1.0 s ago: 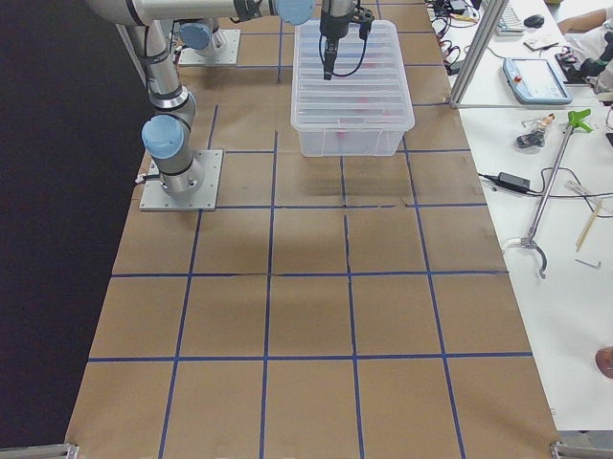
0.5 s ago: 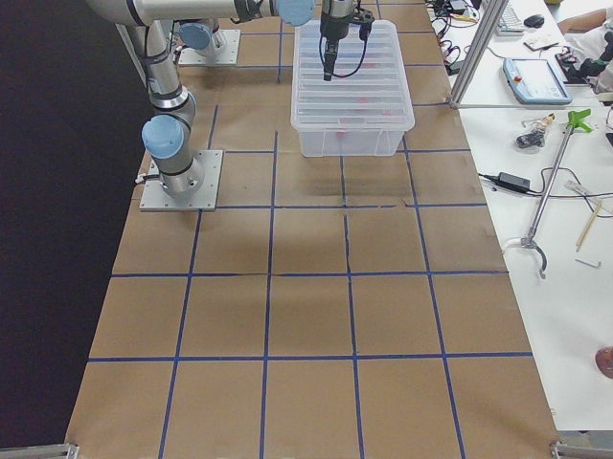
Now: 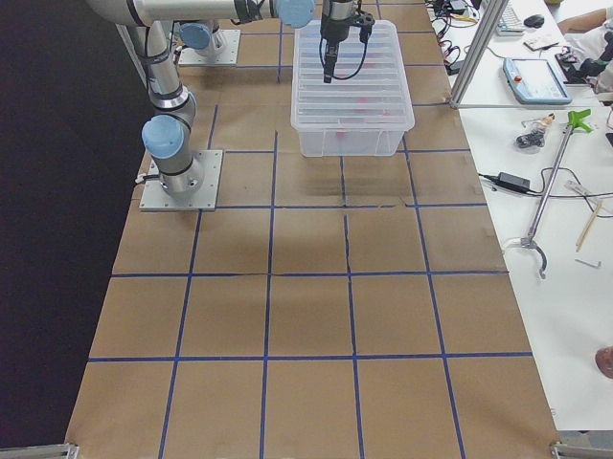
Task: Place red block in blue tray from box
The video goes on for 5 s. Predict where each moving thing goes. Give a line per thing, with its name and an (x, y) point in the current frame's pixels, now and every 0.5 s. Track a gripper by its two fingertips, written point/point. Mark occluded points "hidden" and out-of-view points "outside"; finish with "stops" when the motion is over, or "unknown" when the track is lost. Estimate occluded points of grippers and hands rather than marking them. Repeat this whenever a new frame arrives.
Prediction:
clear plastic box lid: (350, 73) (350, 73) (350, 73) (350, 76) (352, 96) (353, 112) (353, 125) stops
right gripper: (328, 82)/(329, 77) (334, 110)/(335, 104) (341, 138)/(342, 132) (342, 153)/(343, 147) (341, 177)/(343, 172) (337, 198)/(339, 192) (333, 207)/(335, 201) (333, 162)/(334, 156) (333, 117)/(334, 112) (332, 89)/(333, 83) (330, 84)/(331, 78)

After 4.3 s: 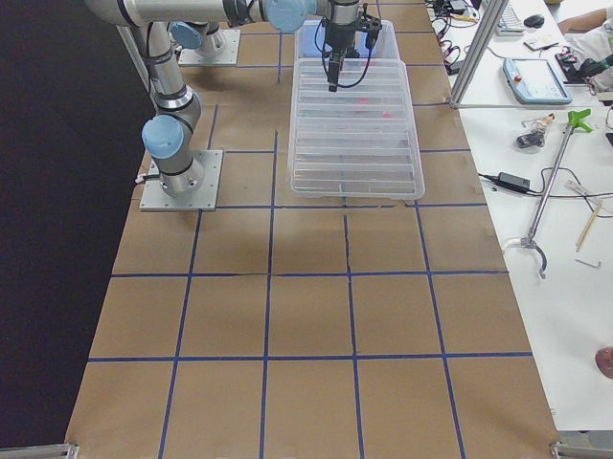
clear plastic box lid: (353, 125) (353, 125) (353, 125) (353, 125) (353, 125) (354, 125) (354, 124) (354, 119) (354, 115) (353, 102) (351, 91)
right gripper: (332, 91)/(333, 85) (331, 86)/(332, 80) (330, 80)/(331, 75) (331, 93)/(332, 87) (340, 158)/(342, 152) (346, 219)/(349, 213) (343, 251)/(345, 246) (341, 238)/(344, 233) (340, 225)/(342, 219) (338, 203)/(340, 197) (337, 178)/(339, 172)

